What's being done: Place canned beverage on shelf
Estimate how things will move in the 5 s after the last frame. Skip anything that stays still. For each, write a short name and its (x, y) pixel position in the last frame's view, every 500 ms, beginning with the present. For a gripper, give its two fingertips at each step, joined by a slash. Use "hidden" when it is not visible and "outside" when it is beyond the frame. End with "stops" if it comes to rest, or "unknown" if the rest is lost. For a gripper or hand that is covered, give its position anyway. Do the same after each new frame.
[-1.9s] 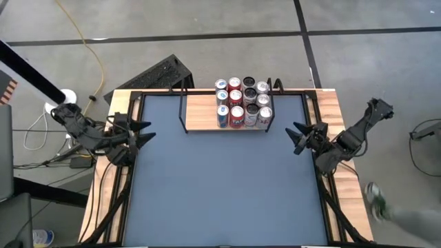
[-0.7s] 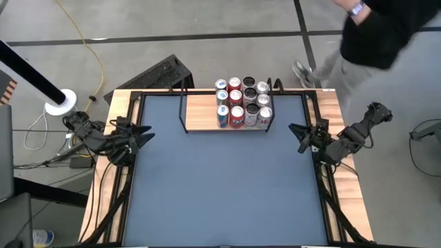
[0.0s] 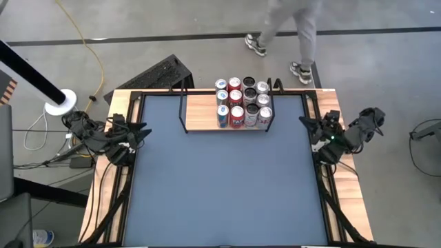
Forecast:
robot's left gripper: (148, 124)/(152, 130) (151, 128)/(155, 134) (165, 148)/(160, 154) (163, 151)/(154, 155) (152, 162)/(137, 173) (154, 167)/(140, 181) (156, 169)/(143, 183) (156, 169)/(144, 184) (158, 166)/(147, 182) (164, 162)/(157, 178) (165, 165)/(157, 181)
robot's right gripper: (300, 117)/(300, 117) (299, 120)/(299, 120) (292, 130)/(292, 130) (291, 133)/(291, 133) (293, 129)/(293, 129) (292, 132)/(292, 132) (284, 140)/(284, 140) (283, 137)/(283, 137) (280, 149)/(280, 149) (277, 147)/(277, 145) (276, 147)/(276, 145)

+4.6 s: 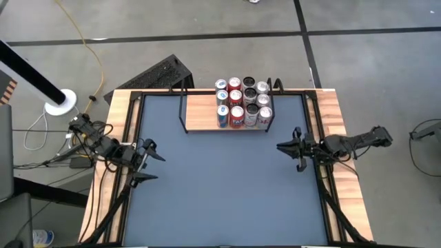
robot's left gripper: (165, 162)/(158, 178) (165, 164)/(158, 180) (171, 154)/(166, 169) (174, 147)/(171, 162) (175, 155)/(171, 169) (175, 160)/(169, 174) stops

